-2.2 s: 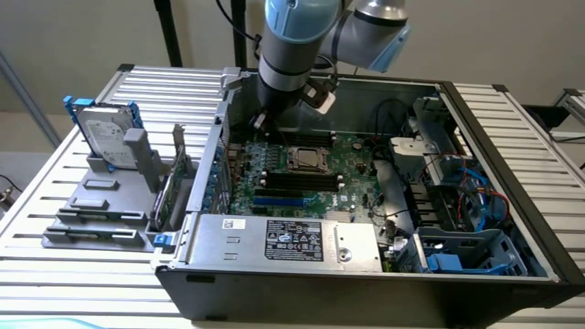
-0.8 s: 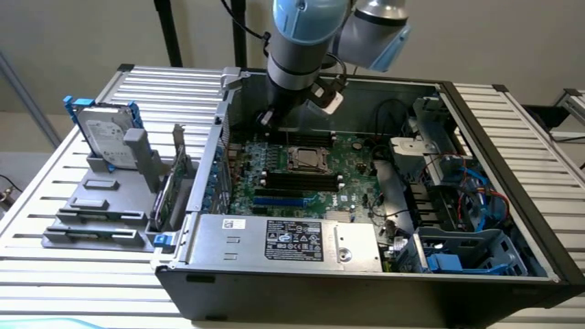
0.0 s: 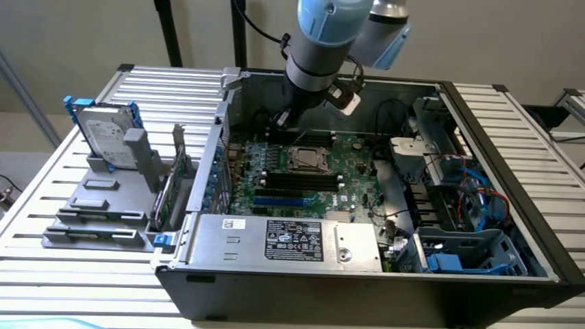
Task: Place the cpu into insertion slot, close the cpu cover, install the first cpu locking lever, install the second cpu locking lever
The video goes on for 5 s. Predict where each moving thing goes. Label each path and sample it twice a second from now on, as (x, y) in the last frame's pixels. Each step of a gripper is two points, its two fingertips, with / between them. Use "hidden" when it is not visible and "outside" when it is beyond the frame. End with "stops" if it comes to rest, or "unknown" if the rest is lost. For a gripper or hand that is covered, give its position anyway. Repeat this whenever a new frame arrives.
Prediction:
gripper: (291, 124)/(291, 124) (293, 126)/(293, 126) (293, 130)/(293, 129) (293, 133)/(293, 133) (292, 137)/(292, 137) (292, 140)/(292, 139) stops

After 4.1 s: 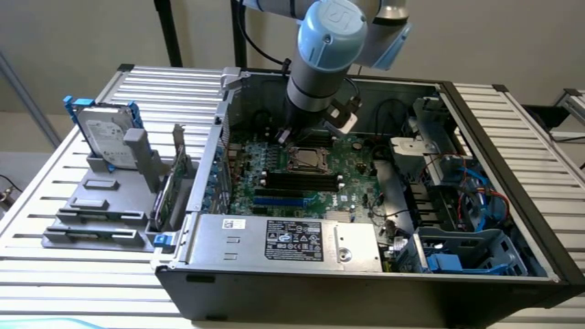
gripper: (292, 142)/(292, 141) (294, 142)/(294, 142) (296, 143)/(296, 143) (298, 143)/(299, 143) (300, 144)/(300, 144) (302, 144)/(302, 144) (302, 144)/(303, 144) (302, 143)/(303, 143) (304, 144)/(304, 143) (307, 144)/(307, 144) (309, 144)/(309, 144)

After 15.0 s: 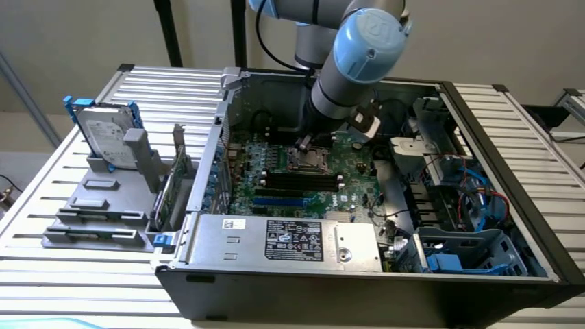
gripper: (306, 144)/(306, 144) (306, 145)/(306, 145) (306, 148)/(306, 148) (307, 152)/(307, 151) (307, 153)/(307, 153) (308, 154)/(308, 154) (307, 156)/(307, 155) (304, 157)/(305, 157) (298, 158)/(298, 158) (293, 158)/(293, 157) (293, 158)/(293, 158)

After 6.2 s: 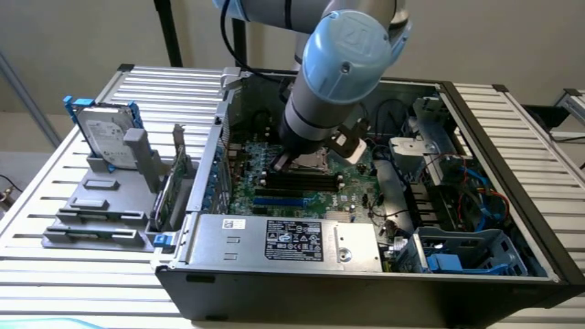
gripper: (288, 160)/(288, 160) (286, 162)/(286, 162) (285, 164)/(285, 164) (285, 166)/(285, 166) stops

